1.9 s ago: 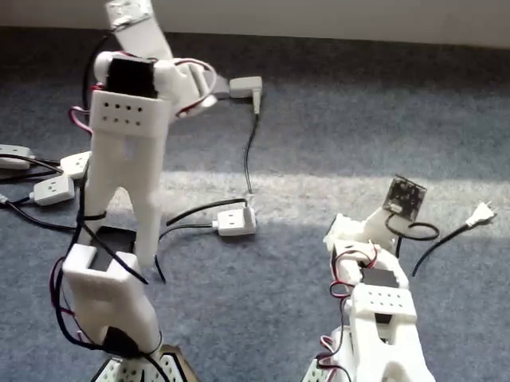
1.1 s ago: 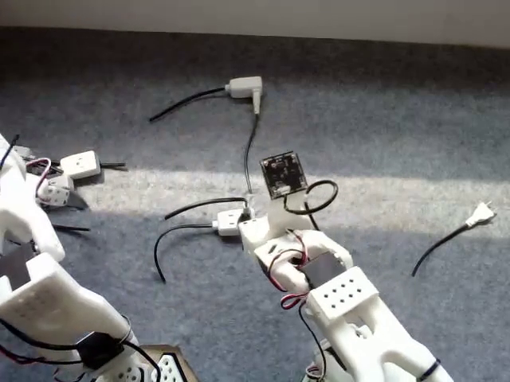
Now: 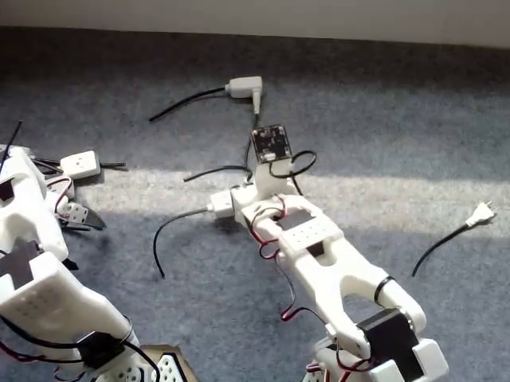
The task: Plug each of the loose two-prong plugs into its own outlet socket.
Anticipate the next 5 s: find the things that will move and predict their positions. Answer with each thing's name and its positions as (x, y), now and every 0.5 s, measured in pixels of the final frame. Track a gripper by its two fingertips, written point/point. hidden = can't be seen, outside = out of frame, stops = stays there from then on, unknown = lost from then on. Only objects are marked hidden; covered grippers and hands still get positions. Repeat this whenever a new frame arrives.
white socket with curved black cord: (229, 202) (237, 109) (271, 90) (284, 84) stops
white two-prong plug with black cord: (251, 184) (253, 90) hidden (300, 77) stops
white socket with straight black cord: (80, 165) (80, 165) (80, 165) (80, 165) (80, 165) (80, 165) (80, 165) (87, 180) (89, 184) stops
left gripper: (106, 227)/(78, 268) (106, 227)/(78, 268) (109, 223)/(80, 264) (110, 222)/(81, 263) (112, 215)/(83, 253) (87, 178)/(62, 214) (50, 146)/(33, 180) (74, 166)/(53, 196) (93, 134)/(62, 159) (108, 189)/(76, 181) (94, 193)/(84, 164)
right gripper: (243, 187)/(260, 191) (247, 91)/(264, 94) (277, 65)/(297, 78) (336, 36)/(361, 49) outside outside outside outside outside outside outside

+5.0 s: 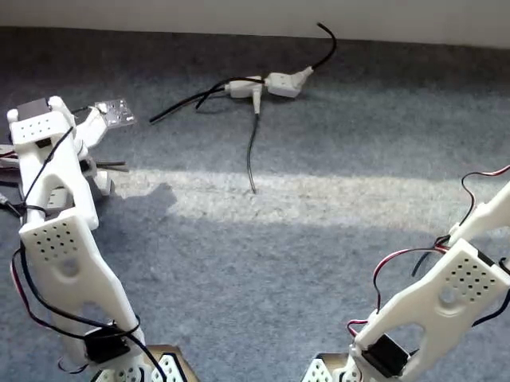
white socket with straight black cord: (91, 183) (82, 161) (163, 134) (235, 201) (293, 251) (298, 236) (302, 220) (304, 213) stops
white two-prong plug with black cord: (2, 200) (1, 214) (1, 214) (1, 214) (1, 214) (1, 214) (1, 214) (1, 214) (1, 214) hidden hidden
left gripper: (94, 193)/(84, 164) (84, 174)/(78, 149) (165, 146)/(160, 120) (242, 215)/(242, 188) (303, 268)/(307, 240) (305, 261)/(309, 224) (307, 254)/(311, 209) (310, 225)/(309, 183) (224, 133)/(202, 110) (68, 88)/(36, 95) (29, 142)/(2, 155)

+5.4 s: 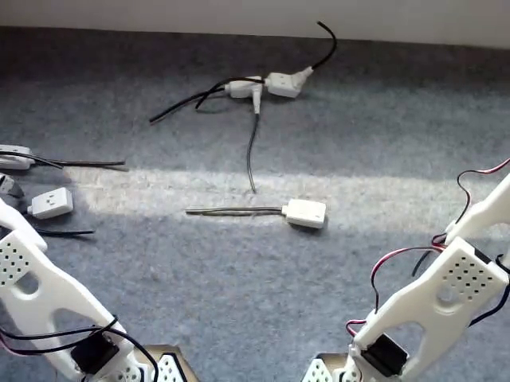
white two-prong plug with black cord: hidden (1, 214) hidden hidden hidden hidden hidden (276, 126) (253, 156) (231, 185) hidden
left gripper: (23, 196)/(0, 207) (7, 208)/(0, 219) outside (9, 161)/(3, 168) (24, 88)/(10, 92) (127, 103)/(110, 100) (230, 118)/(211, 109) (284, 137)/(263, 125) (263, 162)/(242, 154) (241, 186)/(221, 183) (248, 190)/(228, 185)
right gripper: outside outside outside outside outside outside outside (393, 138)/(429, 144) (339, 156)/(374, 155) (285, 174)/(320, 166) (273, 183)/(306, 171)

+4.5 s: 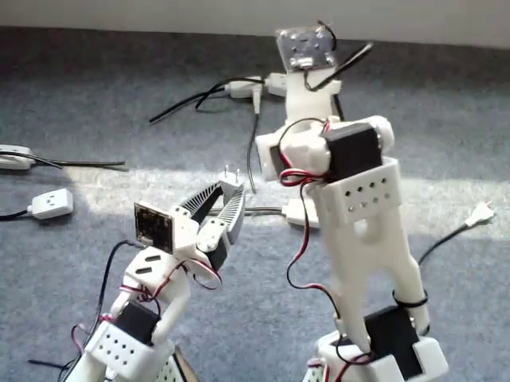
left gripper: (241, 186)/(221, 183) (248, 190)/(228, 185) (255, 194)/(235, 188) (267, 203)/(248, 193) (267, 203)/(248, 193) (264, 201)/(245, 192) (263, 201)/(245, 192) (262, 200)/(245, 192) (261, 200)/(245, 192) (263, 200)/(246, 192) (274, 209)/(245, 192)
right gripper: (285, 174)/(320, 166) (273, 183)/(306, 171) (261, 192)/(292, 176) (252, 201)/(279, 178) (249, 202)/(271, 177) (247, 206)/(261, 190) (249, 205)/(262, 190) (250, 203)/(263, 190) stops

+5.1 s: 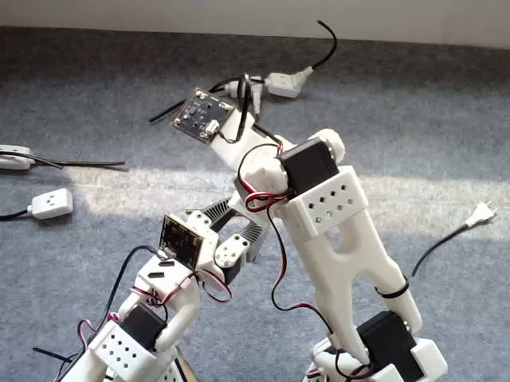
left gripper: (277, 211)/(245, 192) (271, 202)/(245, 189) (269, 200)/(242, 185) (266, 197)/(243, 186) (263, 195)/(240, 184) (259, 193)/(237, 181) (261, 192)/(241, 181) stops
right gripper: (252, 202)/(264, 189) (256, 199)/(268, 186) (256, 199)/(268, 186) (256, 199)/(268, 186) (252, 197)/(266, 183) (248, 195)/(264, 180) (258, 189)/(281, 166) (273, 177)/(298, 154) (272, 176)/(297, 152) (267, 177)/(293, 154) (273, 175)/(299, 151)

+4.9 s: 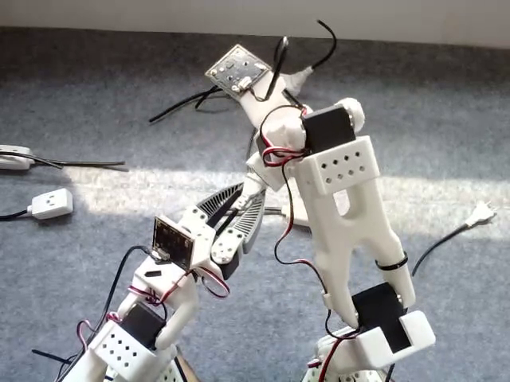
white two-prong plug with black cord: (252, 187) (251, 184) (251, 185) (260, 199) (268, 210) hidden hidden hidden hidden hidden hidden
left gripper: (265, 192)/(244, 183) (263, 189)/(242, 181) (263, 189)/(243, 182) (270, 205)/(255, 192) (281, 218)/(270, 201) (308, 224)/(302, 205) (313, 212)/(310, 195) (314, 213)/(312, 196) (314, 218)/(313, 200) stops
right gripper: (267, 176)/(292, 152) (297, 170)/(325, 148) (326, 177)/(355, 160) (351, 238)/(377, 231) (371, 287)/(395, 289) (370, 291)/(393, 292) (372, 292)/(395, 294) (388, 302)/(409, 304) (393, 303)/(415, 305) stops

